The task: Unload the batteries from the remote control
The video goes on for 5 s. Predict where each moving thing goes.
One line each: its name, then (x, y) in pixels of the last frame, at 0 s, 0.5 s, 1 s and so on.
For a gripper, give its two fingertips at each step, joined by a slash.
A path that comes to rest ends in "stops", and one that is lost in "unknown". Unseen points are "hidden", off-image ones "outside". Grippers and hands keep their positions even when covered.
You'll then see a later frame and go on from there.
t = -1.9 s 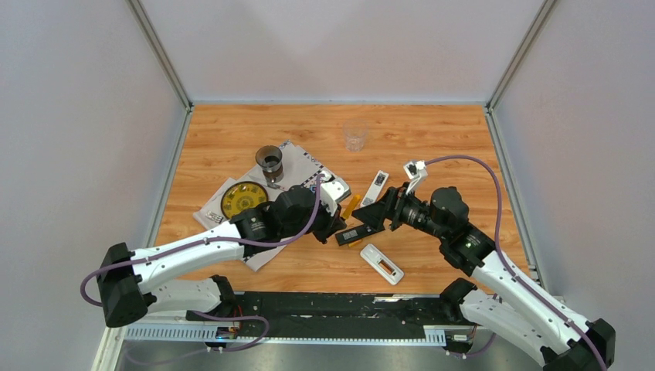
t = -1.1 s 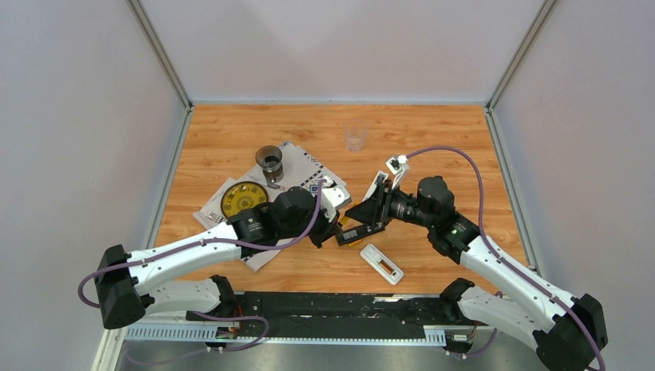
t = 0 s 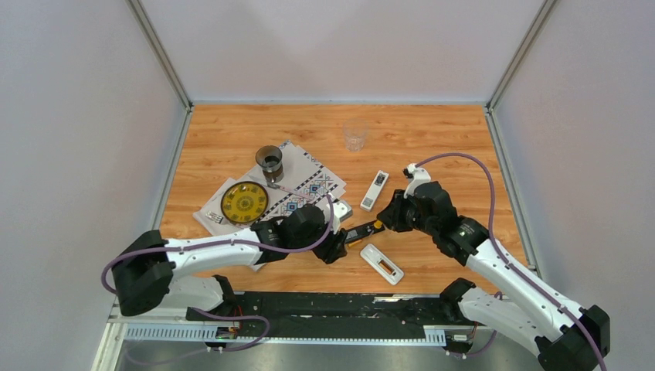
yellow-handled screwdriver: (375, 230) (390, 237) (394, 242) (392, 247) (391, 251) (389, 249) (386, 248) (383, 247) (385, 238) (388, 233) (389, 231)
orange battery: (386, 267) (386, 268) (385, 269) (385, 269) (385, 269) (385, 270) (391, 267) (412, 259) stops
robot's left gripper: (337, 243)/(346, 253) (357, 259)/(360, 262) (368, 258)/(370, 259) (367, 265)/(367, 266) (369, 270)/(370, 270) (374, 272)/(374, 272) (373, 271)/(373, 271) (360, 248)/(368, 256) (325, 222)/(345, 241) (331, 229)/(342, 247) (343, 231)/(349, 241)
robot's right gripper: (379, 216)/(383, 215) (396, 224)/(399, 224) (395, 233)/(398, 233) (393, 241)/(397, 241) (390, 240)/(394, 240) (387, 239)/(390, 239) (385, 237)/(388, 238) (380, 231)/(383, 232) (388, 218)/(391, 218) stops

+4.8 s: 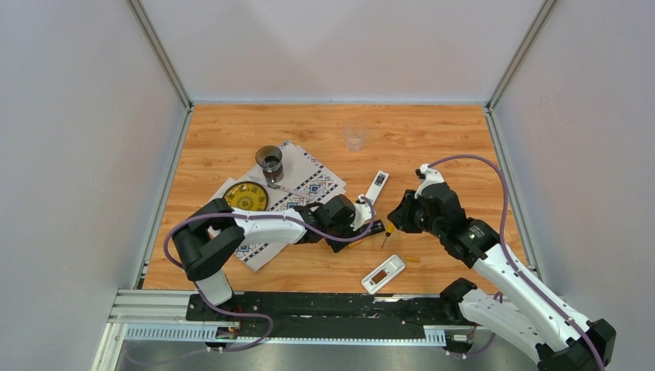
black remote control: (361, 232) (360, 221) (359, 230) (359, 251) stops
dark battery: (376, 225) (374, 214) (374, 223) (374, 245) (374, 247) (374, 248) hidden hidden hidden hidden hidden
robot's left gripper: (338, 230)/(346, 244) (342, 230)/(348, 240) (337, 221)/(344, 231) (342, 260)/(348, 270) (337, 256)/(344, 266) (335, 250)/(345, 267) (344, 254)/(349, 264) stops

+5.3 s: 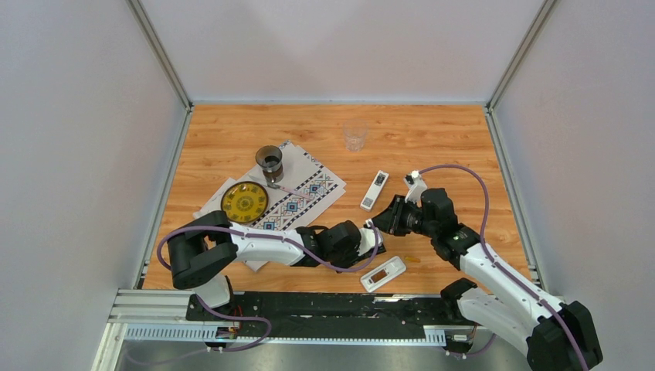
robot's left gripper: (347, 253)/(352, 264) (346, 252)/(352, 263) (348, 253)/(357, 270) (355, 267)/(361, 282) (358, 271)/(363, 285) (349, 262)/(356, 275) (357, 253)/(358, 254) (358, 251)/(358, 251) (358, 240)/(358, 240) (358, 243)/(358, 243) (360, 250)/(360, 250)
robot's right gripper: (370, 221)/(372, 222) (374, 219)/(377, 219) (379, 216)/(382, 216) (380, 215)/(383, 215) (381, 216)/(384, 217) (382, 216)/(385, 217) (383, 215)/(386, 216) (383, 213)/(386, 213) (382, 214)/(385, 214) (379, 212)/(383, 213) (375, 213)/(378, 214)

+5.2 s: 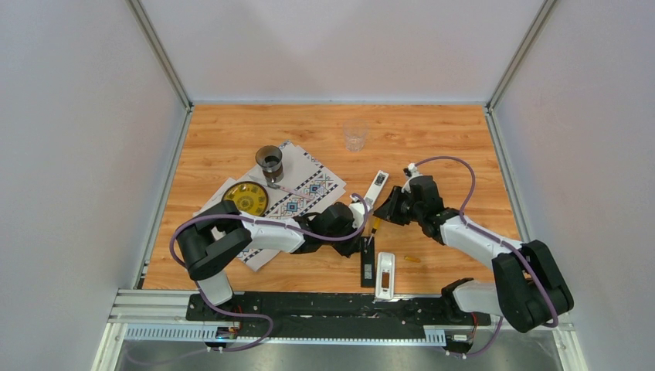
yellow-handled screwdriver: (375, 226) (372, 227) (370, 227) (367, 223) (370, 222) (378, 219) (385, 218) (395, 215) (405, 210) stops
robot's left gripper: (360, 250)/(360, 250) (360, 249)/(360, 249) (359, 248)/(359, 248) (359, 247)/(359, 247) (347, 246)/(349, 247) (320, 224)/(340, 240) (311, 225)/(332, 239) (338, 205)/(360, 220) (356, 196)/(376, 211) (364, 201)/(375, 208) (365, 201)/(371, 205)
robot's right gripper: (374, 213)/(377, 214) (370, 213)/(373, 214) (369, 213)/(372, 214) (366, 210)/(368, 211) (369, 207)/(371, 208) (380, 198)/(383, 198) (383, 200)/(386, 201) (396, 198)/(399, 198) (409, 194)/(412, 194) stops

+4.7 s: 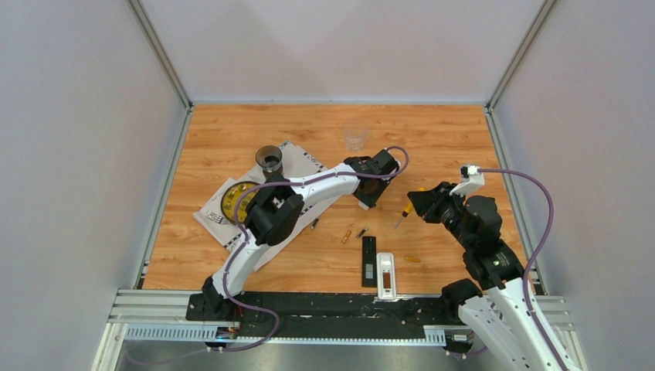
yellow-handled screwdriver: (407, 209) (405, 211) (403, 212) (398, 214) (388, 222) (386, 224) (383, 224) (379, 225) (373, 227) (367, 220) (364, 215)
slim white remote with display: (375, 191) (371, 175) (365, 167) (338, 206) (336, 253) stops
robot's left gripper: (366, 202)/(371, 205) (363, 199)/(370, 204) (352, 179)/(360, 184) (318, 219)/(325, 225) (315, 262)/(321, 268) (321, 269)/(327, 276) (323, 264)/(329, 272) (309, 257)/(322, 271) (315, 256)/(326, 271) (316, 257)/(327, 272) (330, 230)/(343, 245)
robot's right gripper: (410, 193)/(413, 194) (408, 193)/(412, 194) (406, 195)/(409, 195) (400, 196)/(403, 197) (388, 204)/(391, 205) (385, 206)/(388, 207) (383, 207)/(385, 207) (378, 209)/(381, 209) (370, 213)/(373, 213) (367, 202)/(370, 202) (363, 194)/(366, 194)

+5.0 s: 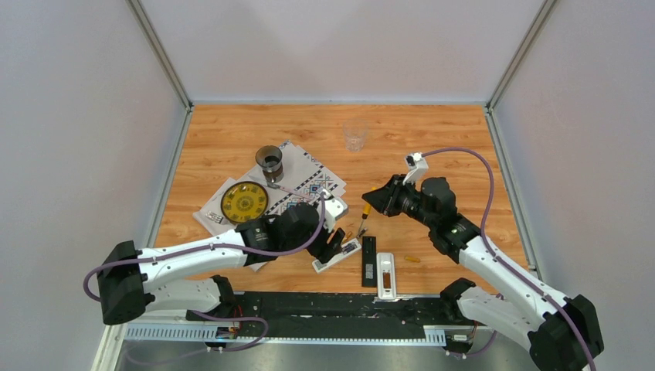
yellow-handled screwdriver: (364, 215) (361, 214) (353, 208) (326, 203) (321, 211) (322, 212) (336, 208) (356, 216) (363, 216) (360, 221) (359, 222)
robot's left gripper: (328, 233)/(341, 248) (352, 225)/(361, 237) (353, 226)/(353, 226) (325, 217)/(325, 217) (320, 224)/(320, 224) (319, 227)/(319, 227) (311, 217)/(322, 232) (312, 239)/(327, 257) (324, 245)/(339, 266) (319, 246)/(334, 269) (314, 256)/(326, 274)
robot's right gripper: (364, 195)/(367, 195) (357, 200)/(359, 199) (354, 198)/(360, 196) (340, 203)/(354, 193) (326, 197)/(334, 191) (327, 198)/(328, 197) (340, 194)/(342, 193) (361, 201)/(364, 200) (368, 200)/(371, 200) (363, 205)/(366, 205) (363, 207)/(365, 207)

